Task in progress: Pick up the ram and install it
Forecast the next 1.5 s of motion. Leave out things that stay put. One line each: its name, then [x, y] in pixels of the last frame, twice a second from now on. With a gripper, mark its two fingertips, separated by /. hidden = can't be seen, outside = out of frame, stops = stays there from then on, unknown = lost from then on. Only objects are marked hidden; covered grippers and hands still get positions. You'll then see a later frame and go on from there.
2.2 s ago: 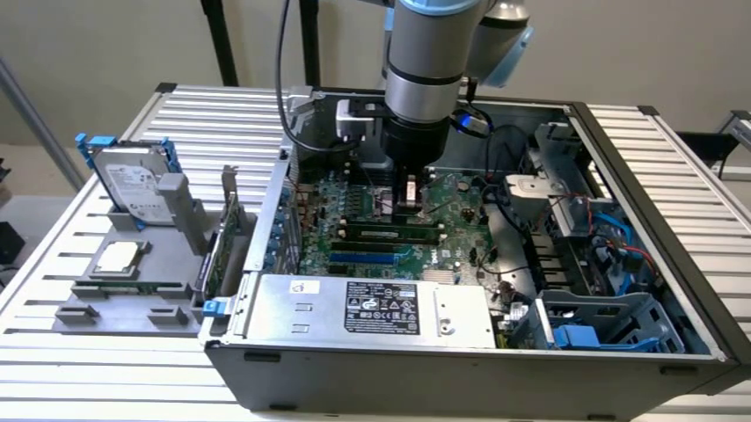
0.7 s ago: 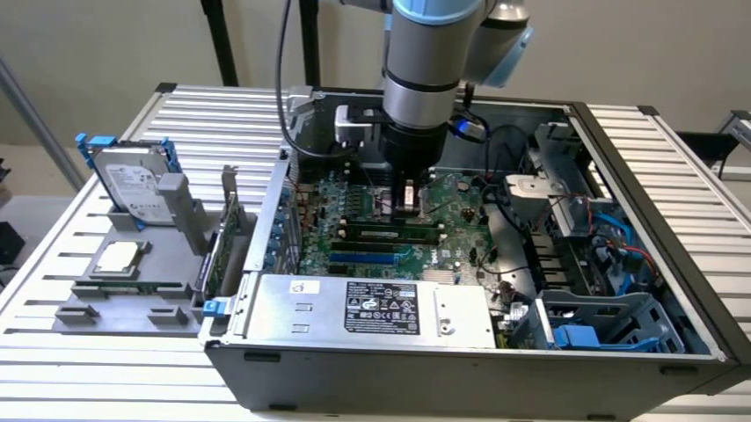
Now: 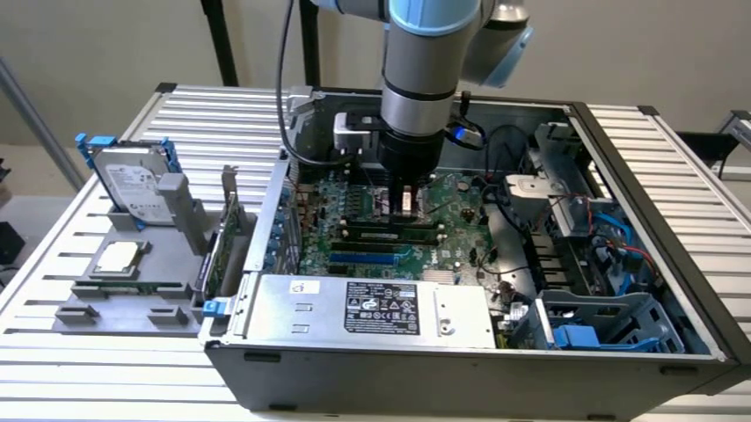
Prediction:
gripper: [394, 229]/[394, 230] [394, 228]/[394, 228] [395, 218]/[395, 218] [396, 212]/[396, 213]

